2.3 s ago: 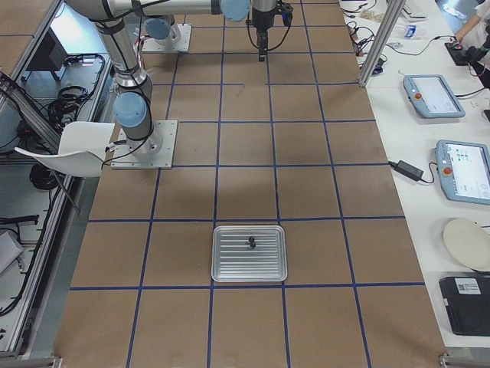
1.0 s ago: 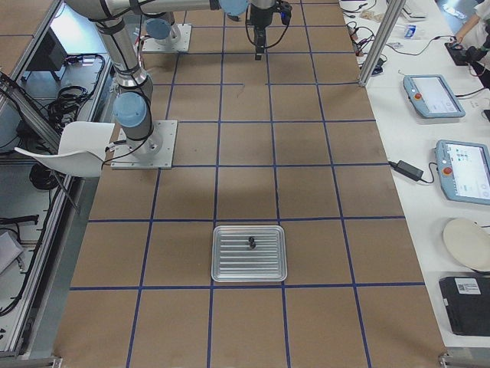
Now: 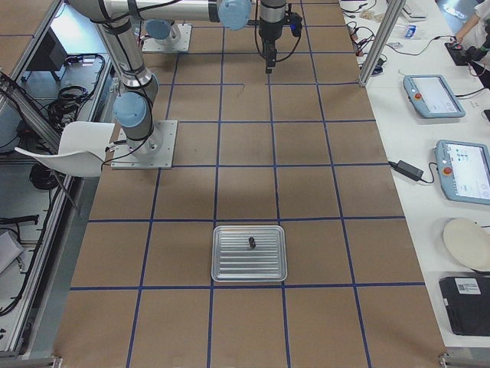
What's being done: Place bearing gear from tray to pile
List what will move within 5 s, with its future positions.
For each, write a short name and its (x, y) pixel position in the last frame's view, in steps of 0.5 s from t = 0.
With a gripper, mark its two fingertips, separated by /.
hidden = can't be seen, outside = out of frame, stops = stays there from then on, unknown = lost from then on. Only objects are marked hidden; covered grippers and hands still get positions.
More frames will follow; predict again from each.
robot's right gripper: (265, 54)/(267, 69) (264, 104)/(273, 123) (261, 167)/(278, 185) (255, 217)/(275, 232) (244, 229)/(266, 240) (240, 234)/(264, 239) (238, 236)/(260, 239) (243, 235)/(262, 237) (243, 236)/(263, 238) (244, 237)/(261, 239) (247, 238)/(258, 239)

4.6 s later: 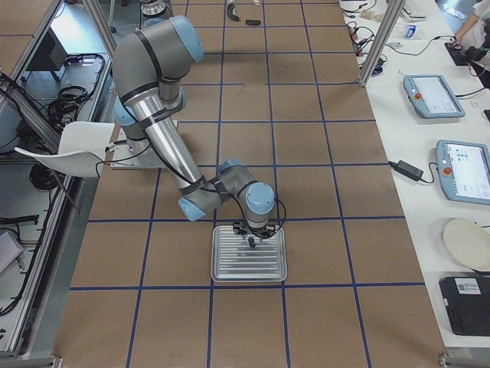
small black bearing gear: (251, 240) (252, 239) (253, 239) (264, 198) (278, 146) (280, 101) (266, 77) (253, 75) stops
robot's left gripper: outside outside outside outside outside outside outside outside outside/(252, 5) (255, 19)/(252, 29) (257, 41)/(254, 52)
robot's right gripper: (245, 237)/(261, 239) (248, 238)/(258, 239) (250, 238)/(256, 239) (256, 218)/(262, 220) (277, 163)/(282, 165) (281, 96)/(285, 99) (261, 67)/(263, 70) (257, 65)/(258, 72) (272, 72)/(275, 86) (278, 101)/(280, 117) (267, 152)/(266, 172)

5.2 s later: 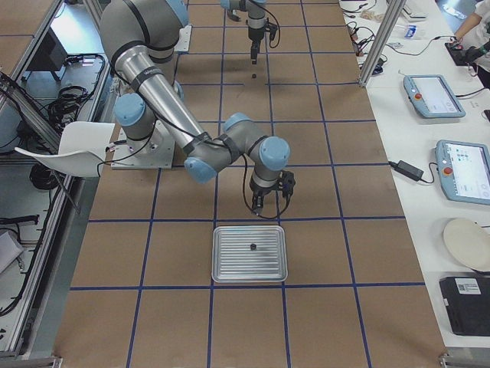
small black bearing gear: (253, 76) (253, 76) (253, 76) (253, 76) (253, 76) (258, 67) (269, 42) hidden hidden hidden hidden
small black bearing gear: (253, 246) (253, 246) (253, 246) (253, 246) (253, 248) (253, 251) (254, 249) (256, 243) (259, 224) (265, 171) (269, 119)
robot's left gripper: (258, 50)/(256, 60) (259, 60)/(256, 70) (258, 65)/(255, 75) (257, 68)/(255, 75) (256, 71)/(255, 75) (259, 69)/(258, 71) (272, 36)/(271, 39) (273, 4)/(272, 7) outside (259, 3)/(259, 5) (255, 10)/(255, 12)
robot's right gripper: (258, 182)/(256, 204) (248, 224)/(248, 248) (249, 237)/(250, 257) (252, 237)/(254, 256) (252, 240)/(253, 254) (252, 245)/(252, 251) (253, 242)/(253, 248) (257, 237)/(257, 243) (258, 226)/(258, 232) (268, 173)/(269, 179) (268, 119)/(268, 123)

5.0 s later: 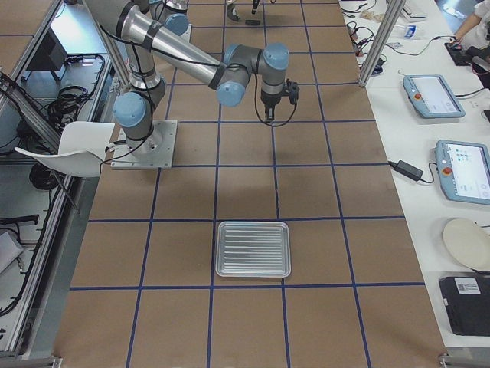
small black bearing gear: (269, 120) (262, 96) (259, 86) (259, 84) (256, 81) (247, 76) stops
robot's left gripper: (256, 10)/(255, 12) (251, 11)/(251, 13) (253, 6)/(252, 12) outside/(263, 8) (275, 5)/(274, 14) (271, 29)/(272, 40) (261, 48)/(263, 58) (256, 59)/(258, 69) (252, 65)/(254, 75) (251, 68)/(252, 77) (250, 74)/(251, 76)
robot's right gripper: (268, 122)/(268, 126) (258, 83)/(258, 87) (248, 73)/(248, 77) (250, 70)/(251, 79) (259, 70)/(259, 84) (262, 51)/(262, 66) (265, 39)/(264, 54) (265, 48)/(266, 62) (263, 48)/(265, 62) (267, 48)/(269, 63) (270, 51)/(271, 66)

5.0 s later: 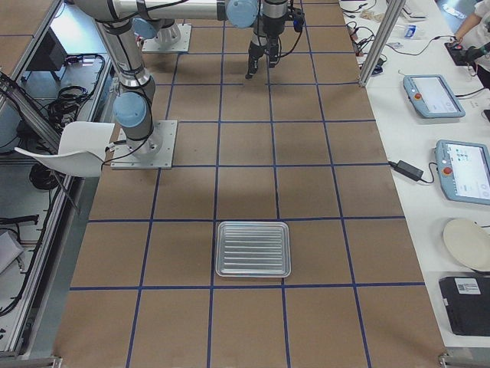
robot's left gripper: (250, 73)/(251, 76) (256, 67)/(257, 69) (272, 27)/(272, 30) outside outside outside (257, 5)/(256, 6) (256, 6)/(255, 7) stops

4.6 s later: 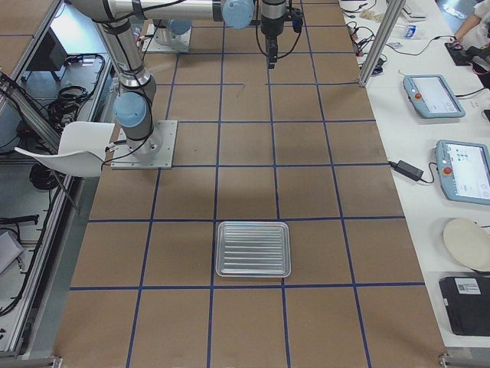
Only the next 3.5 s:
robot's left gripper: (254, 6)/(253, 7) (253, 7)/(253, 8) (253, 8)/(253, 9) (258, 0)/(256, 5) outside outside outside outside

